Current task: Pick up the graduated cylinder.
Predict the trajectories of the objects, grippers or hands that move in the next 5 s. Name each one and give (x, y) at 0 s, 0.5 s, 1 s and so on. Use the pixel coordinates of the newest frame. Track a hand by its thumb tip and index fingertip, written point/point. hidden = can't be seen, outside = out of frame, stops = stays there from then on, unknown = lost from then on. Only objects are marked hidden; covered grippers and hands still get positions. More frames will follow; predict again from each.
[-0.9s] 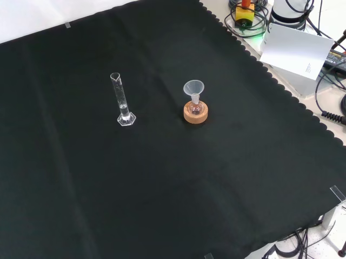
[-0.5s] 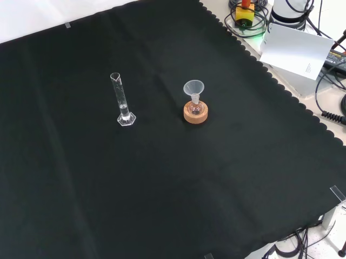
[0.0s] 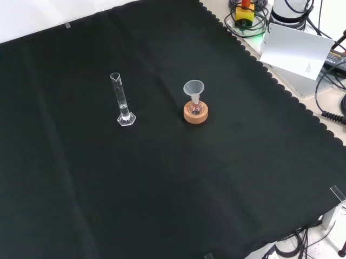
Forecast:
five-fingered robot hand: outside outside outside (141, 28)/(102, 16) (137, 39)/(97, 28) (136, 51)/(96, 42) (134, 64)/(95, 57) (133, 73)/(95, 69) (133, 79)/(96, 77) (134, 85)/(97, 86) (133, 89)/(99, 90)

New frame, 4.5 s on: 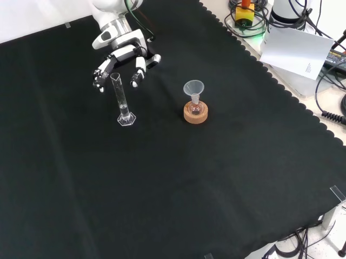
clear glass graduated cylinder: (122, 100) (122, 100) (122, 100) (122, 100) (122, 100) (122, 100) (122, 100) (122, 99) (122, 97) (123, 94) (126, 87)
five-fingered robot hand: (134, 85)/(97, 86) (133, 89)/(99, 90) (133, 93)/(100, 95) (132, 96)/(102, 98) (131, 97)/(103, 100) (130, 98)/(104, 100) (130, 99)/(106, 101) (127, 99)/(111, 102) (124, 100)/(114, 102) (125, 99)/(116, 100) (130, 94)/(119, 94)

